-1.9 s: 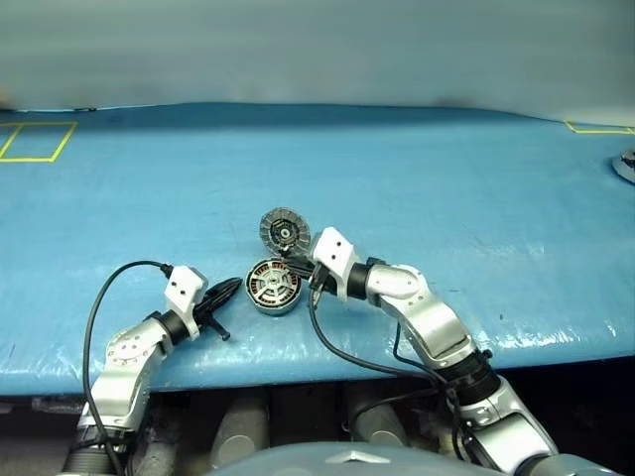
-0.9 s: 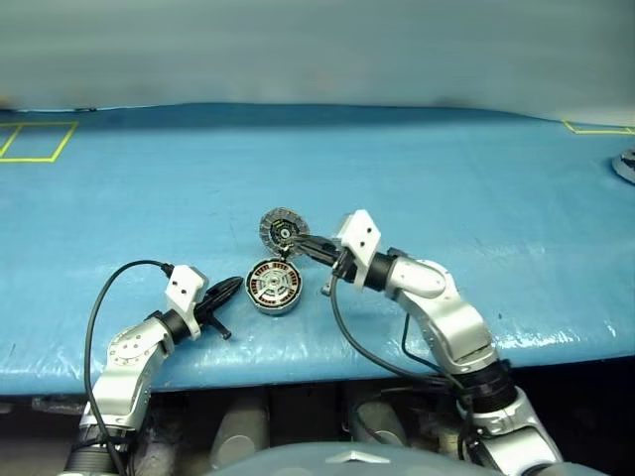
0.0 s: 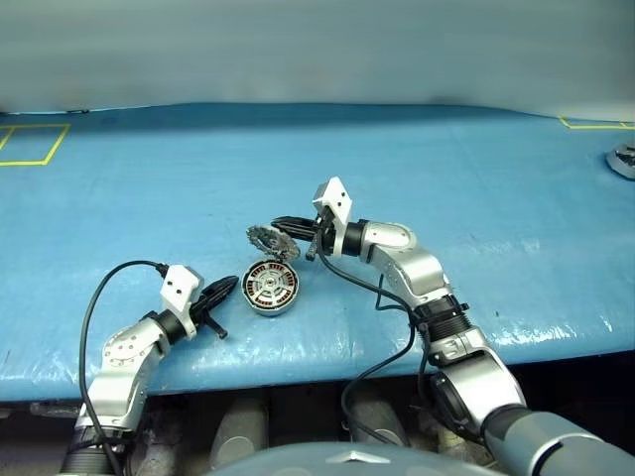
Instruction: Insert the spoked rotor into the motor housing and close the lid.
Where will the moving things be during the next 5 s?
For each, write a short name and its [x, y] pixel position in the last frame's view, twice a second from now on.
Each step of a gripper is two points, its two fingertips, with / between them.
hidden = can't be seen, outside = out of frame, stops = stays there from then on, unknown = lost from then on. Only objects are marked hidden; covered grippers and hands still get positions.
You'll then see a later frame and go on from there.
round motor housing: [269, 288] [269, 288] [269, 283] [272, 279] [272, 279] [272, 279] [277, 282] [282, 286] stops
round grey motor lid: [273, 242] [265, 278] [267, 277] [271, 273] [271, 273] [271, 273] [276, 277] [282, 282] stops
left gripper: [236, 276]/[239, 278] [232, 275]/[235, 277] [232, 273]/[235, 274] [232, 271]/[235, 273] [232, 269]/[235, 271] [232, 269]/[235, 271] [232, 266]/[235, 268] [232, 264]/[235, 266] [233, 266]/[236, 268] [239, 260]/[242, 262] [250, 259]/[253, 261]
right gripper: [271, 222]/[275, 219] [253, 294]/[256, 291] [258, 290]/[261, 285] [263, 274]/[271, 258] [256, 277]/[280, 242] [252, 291]/[274, 253] [262, 293]/[279, 257] [272, 296]/[284, 262] stops

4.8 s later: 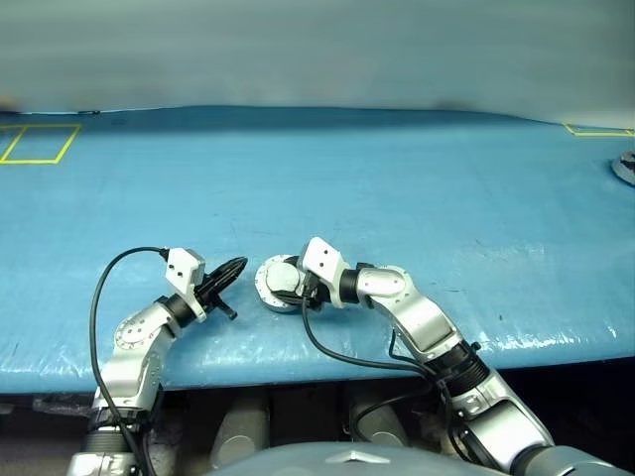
round motor housing: [284, 286] [285, 286] [286, 287] [289, 286] [290, 286] [290, 287] [290, 287] [286, 286] [297, 273] [313, 242] [309, 215]
round grey motor lid: [284, 281] [285, 281] [286, 281] [288, 281] [290, 281] [290, 281] [290, 282] [284, 280] [296, 267] [312, 237] [308, 209]
left gripper: [245, 257]/[248, 259] [256, 263]/[259, 265] [268, 269]/[271, 272] [268, 272]/[271, 275] [268, 271]/[271, 274] [268, 268]/[271, 271] [269, 265]/[272, 268] [269, 265]/[272, 268] [266, 254]/[273, 258] [269, 237]/[278, 243] [285, 233]/[288, 241]
right gripper: [271, 293]/[284, 261] [272, 293]/[285, 261] [273, 293]/[286, 262] [275, 293]/[288, 262] [280, 291]/[292, 269] [286, 289]/[295, 282] [292, 286]/[298, 295] [300, 283]/[304, 295] [313, 268]/[317, 280] [330, 238]/[333, 251] [329, 216]/[331, 232]

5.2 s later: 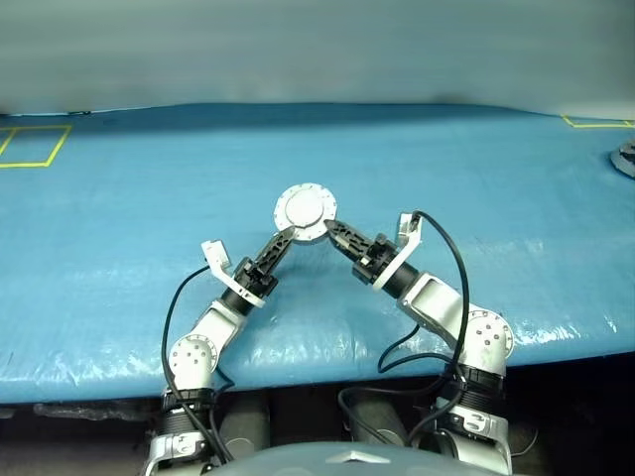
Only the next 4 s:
round motor housing: [306, 215] [289, 230] [287, 233] [272, 231] [227, 225] [193, 224] [181, 227] [176, 230] [172, 232]
round grey motor lid: [305, 211] [288, 224] [286, 227] [271, 227] [226, 220] [191, 217] [180, 221] [175, 224] [171, 226]
left gripper: [295, 226]/[291, 243] [302, 219]/[295, 243] [304, 219]/[297, 243] [289, 218]/[283, 241] [241, 207]/[238, 231] [206, 199]/[206, 224] [213, 201]/[224, 228] [237, 211]/[265, 232] [254, 232]/[286, 254]
right gripper: [324, 220]/[327, 236] [311, 229]/[316, 243] [309, 232]/[316, 248] [305, 233]/[316, 250] [315, 235]/[323, 252] [319, 239]/[327, 256] [333, 236]/[346, 246] [357, 230]/[377, 227] [370, 229]/[394, 220]

